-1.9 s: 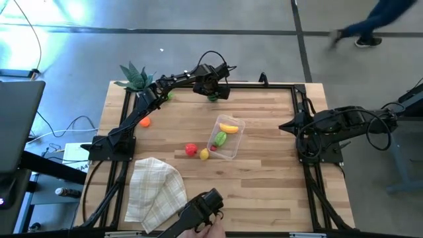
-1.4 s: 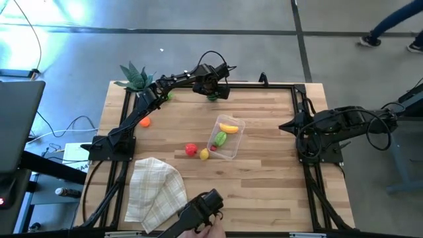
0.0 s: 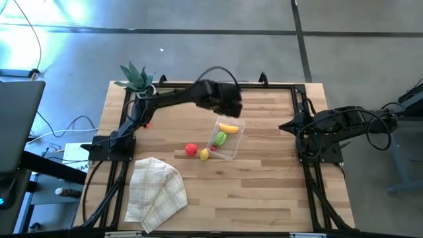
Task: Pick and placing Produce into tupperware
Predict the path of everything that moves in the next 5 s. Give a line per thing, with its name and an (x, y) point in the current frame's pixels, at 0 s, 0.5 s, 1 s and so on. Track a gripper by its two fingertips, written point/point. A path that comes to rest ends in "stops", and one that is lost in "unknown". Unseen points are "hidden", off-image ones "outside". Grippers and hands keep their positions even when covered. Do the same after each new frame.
robot's left gripper: (218, 108)/(230, 112) (226, 126)/(237, 129) (228, 138)/(239, 141) (226, 140)/(237, 144) (225, 141)/(236, 145) (225, 140)/(236, 143) (224, 142)/(235, 145) (224, 141)/(235, 144) (223, 140)/(236, 145) (223, 138)/(237, 143) (223, 137)/(237, 141)

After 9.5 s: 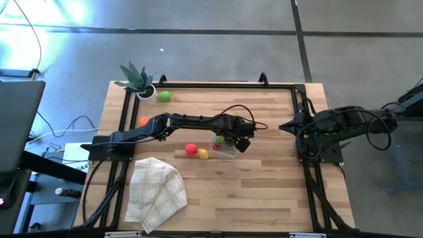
robot's left gripper: (227, 132)/(239, 142) (227, 127)/(239, 136) (233, 122)/(237, 133) (226, 124)/(225, 130) (213, 127)/(212, 130) (209, 117)/(208, 121) (187, 127)/(185, 130) (187, 133)/(184, 136) (195, 140)/(192, 142) stops

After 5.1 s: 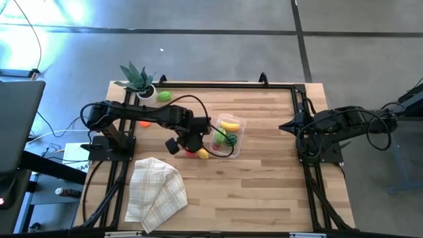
robot's left gripper: (196, 142)/(192, 144) (193, 139)/(190, 141) (195, 142)/(186, 148) (194, 146)/(185, 151) (198, 143)/(186, 150) (198, 144)/(186, 151) (198, 146)/(185, 153) stops

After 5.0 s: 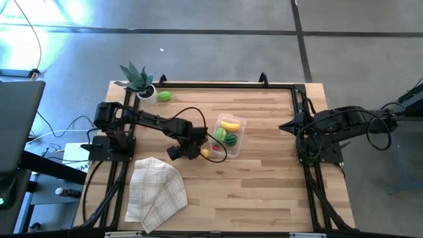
robot's left gripper: (197, 149)/(187, 155) (197, 149)/(187, 155) (196, 149)/(186, 155) (202, 139)/(192, 145) (220, 135)/(209, 142) (232, 143)/(221, 148) stops

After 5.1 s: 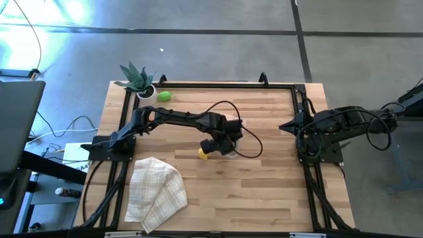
robot's left gripper: (232, 144)/(220, 149) (233, 135)/(221, 141) (215, 135)/(203, 143) (206, 142)/(196, 149) (204, 144)/(195, 151) (204, 149)/(195, 155) (206, 152)/(196, 157) stops

